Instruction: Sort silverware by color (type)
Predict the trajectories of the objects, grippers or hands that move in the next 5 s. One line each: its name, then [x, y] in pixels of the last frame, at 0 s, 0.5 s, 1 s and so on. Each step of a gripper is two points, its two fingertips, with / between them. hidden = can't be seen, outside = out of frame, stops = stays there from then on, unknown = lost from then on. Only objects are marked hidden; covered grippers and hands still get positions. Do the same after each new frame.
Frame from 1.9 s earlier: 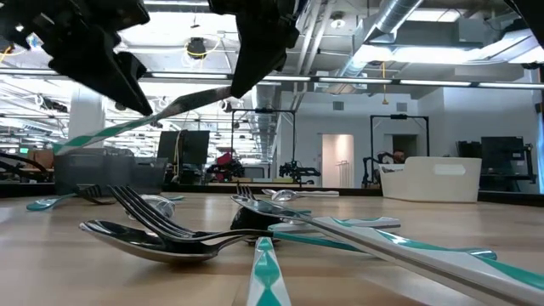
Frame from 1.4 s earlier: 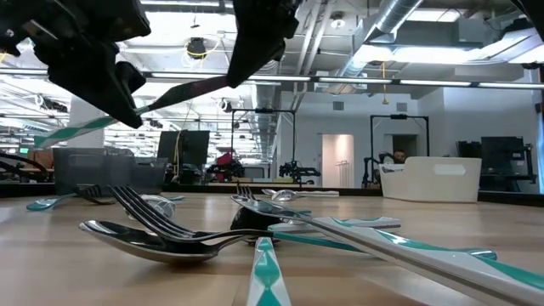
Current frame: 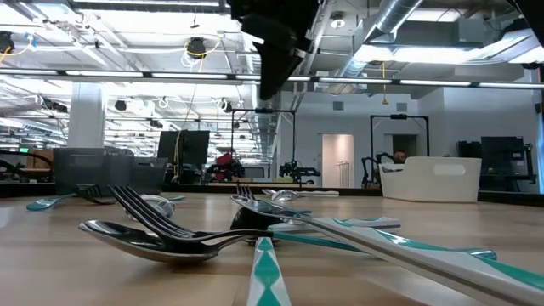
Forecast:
robot's left gripper: outside [23, 84]/[14, 69] [83, 83]/[67, 74] [90, 148]/[74, 144] [34, 116]/[17, 119] [106, 81]/[103, 85] [166, 101]/[161, 97] [184, 90]/[179, 83] [182, 88]/[184, 85] [173, 121]/[176, 116] [176, 117]/[176, 108]
robot's right gripper: [266, 99]/[270, 98] [313, 105]/[315, 101] [358, 120]/[361, 118] [378, 111]/[381, 112] [373, 110]/[377, 111] [372, 112]/[376, 113] [363, 150]/[367, 153] [357, 135]/[363, 135] [396, 103]/[403, 103] [328, 129]/[334, 132] [299, 179]/[306, 180]

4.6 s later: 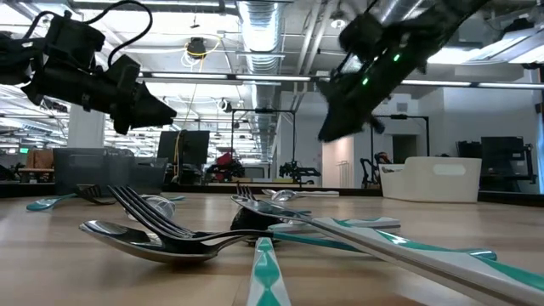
spoon with white handle: [306, 194] [316, 186] [325, 178] [364, 163] [410, 147] hidden hidden hidden hidden hidden hidden
spoon with white handle: [280, 195] [294, 195] [308, 195] [310, 196] [310, 196] [310, 196] [310, 196] [310, 196] [311, 196] [315, 196] [323, 196]
robot's left gripper: [173, 121]/[176, 115] [178, 113]/[177, 104] [179, 113]/[179, 105] [179, 114]/[180, 106] [179, 110]/[179, 102] [179, 110]/[178, 101] [176, 116]/[177, 109] [176, 118]/[177, 110] [171, 127]/[174, 121] [167, 135]/[170, 130] [164, 138]/[168, 135]
robot's right gripper: [319, 141]/[324, 144] [301, 188]/[310, 189] [333, 193]/[335, 193] [377, 138]/[380, 138] [425, 149]/[428, 148] [413, 156]/[424, 152] [335, 90]/[343, 95] [306, 121]/[312, 125] [312, 179]/[320, 180] [303, 197]/[317, 197] [318, 177]/[332, 176]

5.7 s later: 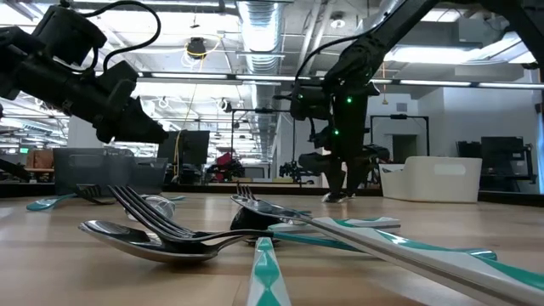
spoon with white handle: [335, 197] [330, 196] [277, 148] [298, 135] [318, 122] [397, 139] hidden hidden hidden hidden hidden
robot's left gripper: [163, 141]/[167, 137] [157, 150]/[161, 148] [165, 133]/[167, 128] [170, 118]/[172, 111] [166, 130]/[168, 123] [167, 128]/[169, 121] [166, 126]/[166, 118] [169, 101]/[166, 90] [169, 72]/[163, 60] [218, 76]/[216, 68] [231, 86]/[230, 80]
robot's right gripper: [337, 204]/[351, 200] [324, 200]/[325, 199] [274, 149]/[276, 149] [261, 125]/[262, 127] [320, 121]/[321, 121] [399, 140]/[401, 138] [410, 155]/[417, 148] [408, 134]/[418, 133] outside outside outside

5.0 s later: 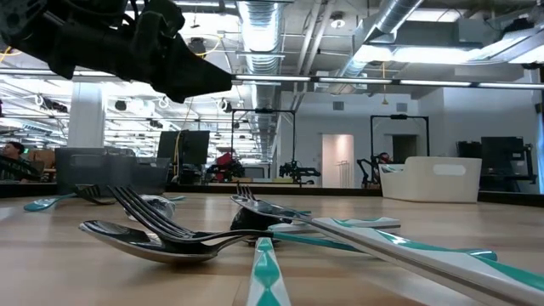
knife with green-and-white patterned handle: hidden [530, 249] [525, 245] [520, 245] [510, 245] [487, 242] [507, 239] hidden hidden hidden hidden
fork with teal handle: [285, 233] [285, 233] [284, 233] [282, 233] [272, 232] [264, 232] stops
robot's left gripper: [231, 86]/[230, 80] [231, 85]/[230, 78] [231, 84]/[230, 77] [229, 89]/[228, 81] [225, 100]/[224, 95] [224, 103]/[222, 99] [223, 107]/[222, 104] [222, 109]/[222, 107] [222, 109]/[222, 107] [219, 115]/[219, 114] [215, 122]/[216, 122]
robot's right gripper: outside outside outside [503, 203]/[524, 199] [508, 237]/[541, 237] [481, 201]/[510, 202] [430, 216]/[462, 219] [496, 217]/[529, 214] outside outside [533, 237]/outside

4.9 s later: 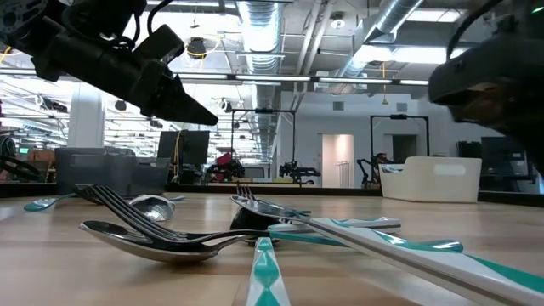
knife with green-and-white patterned handle: hidden [472, 219] [452, 216] [455, 218] hidden hidden hidden hidden hidden hidden hidden
fork with teal handle: [269, 206] [269, 206] [269, 206] [269, 206] [269, 206] [269, 199] [269, 191] [262, 152] [265, 115] [269, 110] [269, 110]
robot's left gripper: [215, 122]/[216, 122] [215, 121]/[217, 120] [216, 120]/[217, 119] [215, 121]/[217, 120] [211, 88]/[214, 81] [198, 114]/[202, 109] [192, 121]/[195, 116] [190, 121]/[194, 115] [207, 81]/[211, 72] [216, 75]/[222, 61] [223, 68]/[228, 56]
robot's right gripper: outside [483, 198]/[497, 196] [466, 223]/[477, 217] [375, 189]/[375, 189] [294, 136]/[295, 136] [262, 168]/[273, 174] [263, 210]/[270, 209] [253, 145]/[254, 145] [253, 97]/[254, 97] [264, 107]/[264, 107] [265, 111]/[266, 110]

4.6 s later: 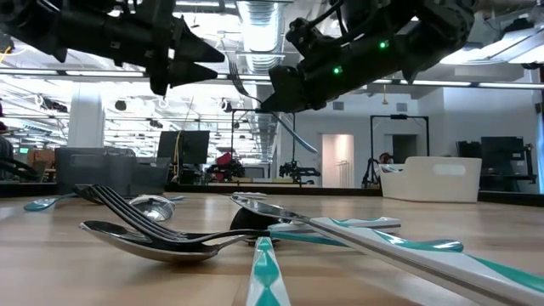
fork with teal handle: [269, 110] [269, 110] [261, 110] [214, 105] [158, 112] [146, 142] [136, 167] stops
fork with teal handle: [62, 198] [62, 198] [62, 198] [62, 198] [60, 198] [53, 199] [48, 199] stops
gray plastic bin: [111, 173] [111, 173] [111, 173] [111, 173] [109, 172] [103, 172] [98, 172] stops
robot's left gripper: [217, 75]/[223, 61] [225, 69]/[230, 58] [243, 83]/[248, 79] [196, 82]/[196, 82] [158, 77]/[158, 77] [138, 129]/[138, 129] [142, 116]/[142, 118] [203, 78]/[203, 68] [213, 58]/[211, 50] [263, 67]/[266, 59] [275, 47]/[277, 39]
robot's right gripper: [264, 107]/[265, 107] [264, 108]/[265, 108] [265, 109]/[266, 109] [261, 106]/[266, 106] [261, 107]/[267, 107] [266, 120]/[271, 121] [273, 134]/[279, 135] [345, 137]/[349, 140] [447, 156]/[453, 161] outside outside

